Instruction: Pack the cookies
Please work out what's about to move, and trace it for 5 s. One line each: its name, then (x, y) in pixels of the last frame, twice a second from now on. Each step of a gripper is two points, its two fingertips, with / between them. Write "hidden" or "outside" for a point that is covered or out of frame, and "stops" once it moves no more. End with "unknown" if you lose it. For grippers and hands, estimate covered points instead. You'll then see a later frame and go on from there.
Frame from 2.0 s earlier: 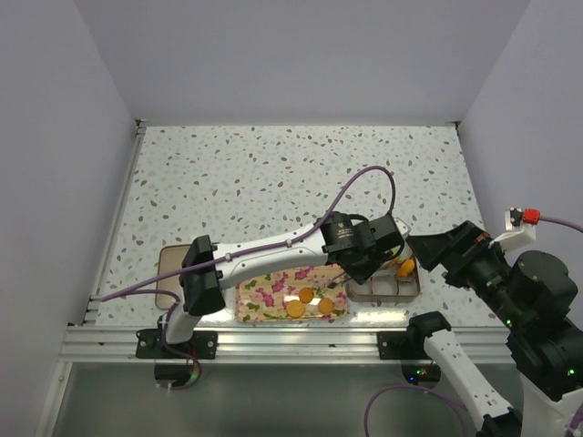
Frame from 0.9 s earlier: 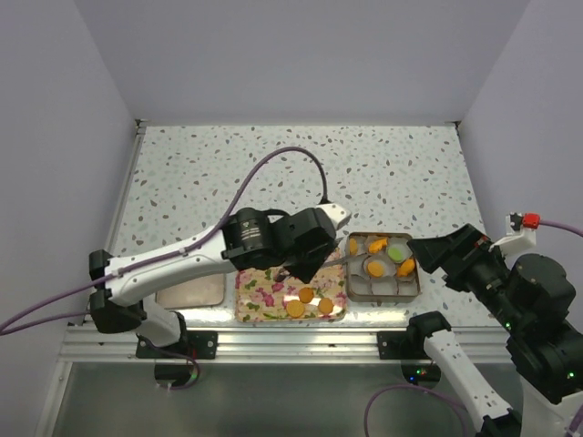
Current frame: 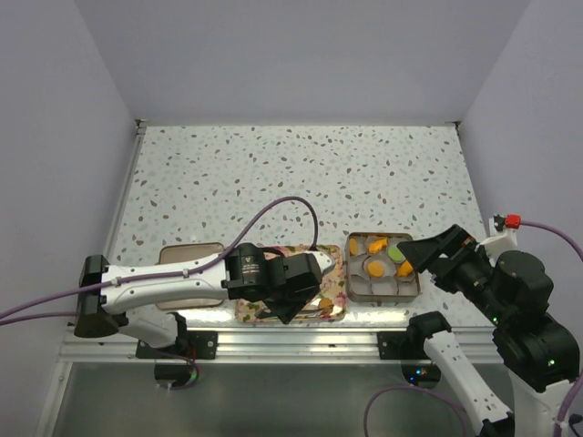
metal tongs: (294, 310) (309, 299) (329, 272) (340, 265) (337, 261) (314, 263) (278, 293) (282, 301) (282, 305) (314, 272) (349, 269)
round orange cookie: (325, 306) (325, 304) hidden hidden (358, 269) (358, 269) (358, 269) (358, 269) (358, 269) (358, 269) hidden
round orange cookie: hidden hidden (306, 295) (306, 295) (306, 295) (306, 295) (306, 295) (306, 295) (308, 294) (344, 261) (385, 263)
robot's left gripper: (283, 303)/(294, 316) (290, 305)/(296, 313) (321, 266)/(328, 273) (330, 261)/(337, 269) (327, 261)/(337, 272) (295, 260)/(306, 271) (265, 290)/(279, 303) (269, 296)/(282, 309) (271, 301)/(280, 310) (301, 274)/(310, 283) (345, 270)/(352, 280)
robot's right gripper: (401, 242)/(423, 257) (401, 242)/(423, 257) (398, 238)/(422, 253) (395, 231)/(421, 245) (395, 229)/(422, 242) (396, 230)/(422, 243) (395, 234)/(421, 247) (396, 238)/(422, 251) (398, 240)/(422, 254) (404, 217)/(430, 233) (417, 173)/(440, 194)

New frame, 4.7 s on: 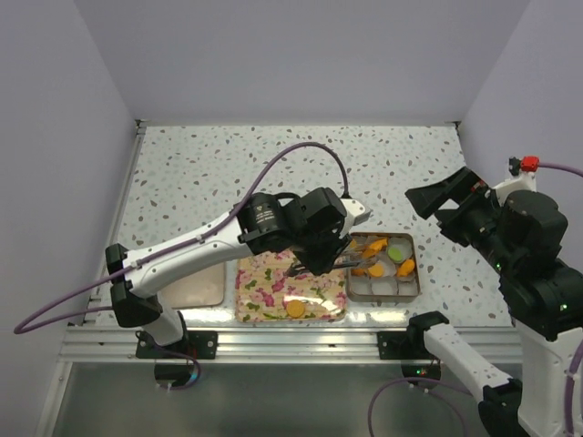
metal tongs: (332, 263) (363, 273) (378, 280) (379, 283) (357, 271) (300, 281) (269, 300) (267, 308) (269, 309) (270, 311) (278, 304)
round orange cookie: (369, 256) (400, 270) (413, 279) (406, 286) (401, 290) stops
round orange cookie: (295, 309) (295, 309) (295, 309) (295, 309) (295, 309) (295, 309) (295, 309) (295, 309) (295, 308) (294, 307) (300, 296)
robot's left gripper: (322, 261)/(330, 270) (357, 273)/(364, 282) (368, 280)/(375, 288) (367, 277)/(377, 289) (354, 264)/(365, 277) (281, 277)/(292, 288) (253, 300)/(265, 311) (254, 300)/(266, 312) (255, 300)/(269, 313) (260, 308)/(270, 319) (264, 302)/(273, 311)
robot's right gripper: (410, 190)/(437, 209) (417, 167)/(439, 188) (418, 170)/(440, 190) (416, 173)/(438, 193) (409, 173)/(430, 193) (397, 170)/(416, 191) (387, 173)/(406, 194) (390, 175)/(408, 195) (389, 176)/(407, 196) (387, 178)/(405, 198) (386, 181)/(407, 199)

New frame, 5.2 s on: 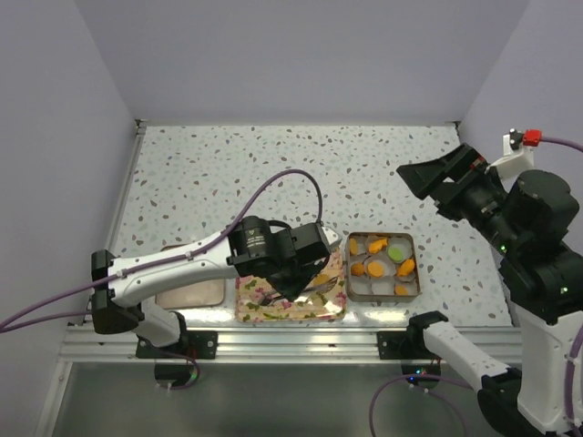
metal tongs: (299, 290) (360, 283) (364, 286) (352, 267) (325, 220) (297, 184) (280, 181) (272, 181) stops
round orange cookie: (321, 280) (384, 278) (388, 282) (385, 287) stops
robot's left gripper: (288, 287)/(298, 296) (350, 280)/(359, 289) (354, 281)/(363, 293) (345, 277)/(357, 291) (317, 218)/(330, 228) (282, 183)/(297, 188) (270, 184)/(283, 187) (256, 188)/(276, 191) (228, 189)/(254, 190) (212, 256)/(234, 256) (214, 261)/(229, 260)
robot's right gripper: (401, 167)/(426, 183) (418, 178)/(447, 193) (426, 183)/(455, 199) (424, 184)/(453, 201) (424, 188)/(452, 205) (433, 194)/(459, 213) (439, 207)/(467, 229) (435, 212)/(464, 232) (410, 205)/(439, 223) (395, 202)/(422, 217) (397, 209)/(424, 223)

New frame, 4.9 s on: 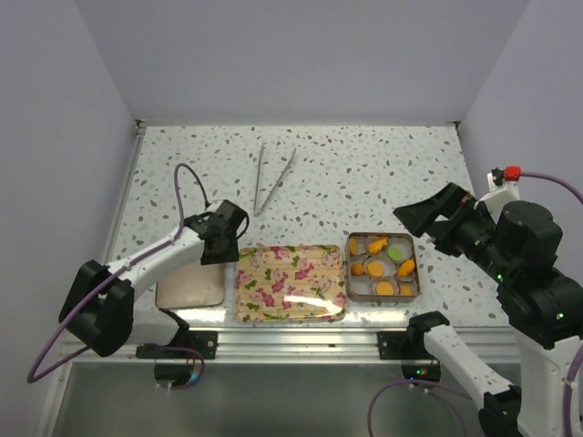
square gold tin lid: (190, 275) (189, 276) (204, 214) (259, 127) (261, 110) (259, 108) (270, 109) (291, 116) (332, 119) (410, 140) (448, 156)
robot's left gripper: (214, 261)/(230, 259) (220, 269)/(223, 269) (234, 193)/(234, 193) (266, 106)/(266, 106) (226, 116)/(226, 116) (219, 115)/(219, 115) (225, 112)/(225, 112) (242, 127)/(234, 128) (275, 155)/(260, 150) (331, 219)/(347, 216) (332, 270)/(352, 276)
robot's right gripper: (397, 208)/(423, 222) (397, 212)/(424, 227) (386, 194)/(409, 206) (352, 84)/(340, 101) (359, 92)/(332, 104) (332, 102)/(309, 111) (309, 104)/(301, 109) (322, 107)/(320, 107) (352, 113)/(352, 114) (425, 132)/(427, 134) (464, 149)/(466, 151)

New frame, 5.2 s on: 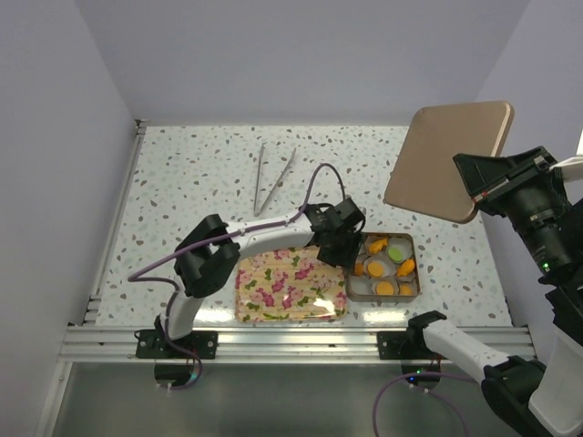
round orange cookie: (358, 269) (352, 270) (293, 261) (274, 259) (273, 259) (273, 259) (273, 259) (273, 259) (273, 259) (273, 259) hidden
round orange cookie: (404, 290) (394, 303) (338, 284) (319, 280) (319, 280) (319, 280) hidden hidden hidden hidden hidden
round orange cookie: (384, 289) (373, 296) (318, 282) (299, 278) (299, 278) (299, 278) hidden hidden hidden hidden hidden
round green cookie: (394, 253) (394, 265) (334, 248) (314, 244) hidden hidden hidden hidden hidden hidden hidden
square gold tin lid: (447, 161) (444, 164) (421, 169) (360, 192) (337, 212) (322, 234) (309, 251) (308, 251) (309, 254) (308, 259) (305, 259)
square cookie tin with paper cups: (383, 267) (376, 275) (317, 260) (297, 257) stops
floral tray: (291, 283) (282, 283) (228, 277) (208, 276) stops
robot's left gripper: (336, 266)/(352, 271) (341, 268)/(345, 269) (280, 262)/(283, 262) (250, 260)/(273, 260) (222, 226)/(249, 219) (247, 248)/(267, 245) (252, 243)/(269, 241) (250, 251)/(266, 249) stops
robot's right gripper: (460, 154)/(462, 156) (456, 157)/(458, 158) (435, 163)/(437, 164) (377, 184)/(378, 185) (352, 205)/(353, 207) (331, 231)/(332, 233) (320, 244)/(320, 246) (320, 246)/(321, 248) (326, 252)/(327, 254) (327, 255)/(335, 266) (332, 260)/(336, 265)

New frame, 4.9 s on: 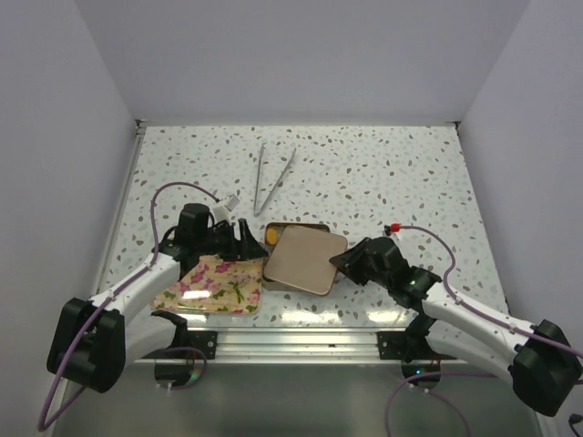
square gold tin lid: (305, 259) (307, 258) (307, 256) (296, 253) (293, 251) (292, 251) (290, 251) (283, 249) (282, 250) (291, 250) (295, 247)
robot's left gripper: (253, 254)/(267, 253) (253, 255)/(267, 254) (255, 255)/(268, 254) (257, 254)/(270, 253) (258, 256)/(270, 255) (258, 259)/(265, 258) (258, 257)/(265, 255) (245, 248)/(263, 244) (249, 247)/(265, 244) (258, 253)/(273, 248) (264, 247)/(279, 241)
robot's right gripper: (332, 261)/(337, 266) (336, 256)/(343, 263) (337, 252)/(343, 257) (327, 246)/(332, 251) (320, 246)/(328, 255) (318, 247)/(327, 256) (318, 247)/(328, 256) (306, 228)/(325, 241) (329, 236)/(344, 246) (347, 260)/(354, 264) (337, 268)/(342, 270)

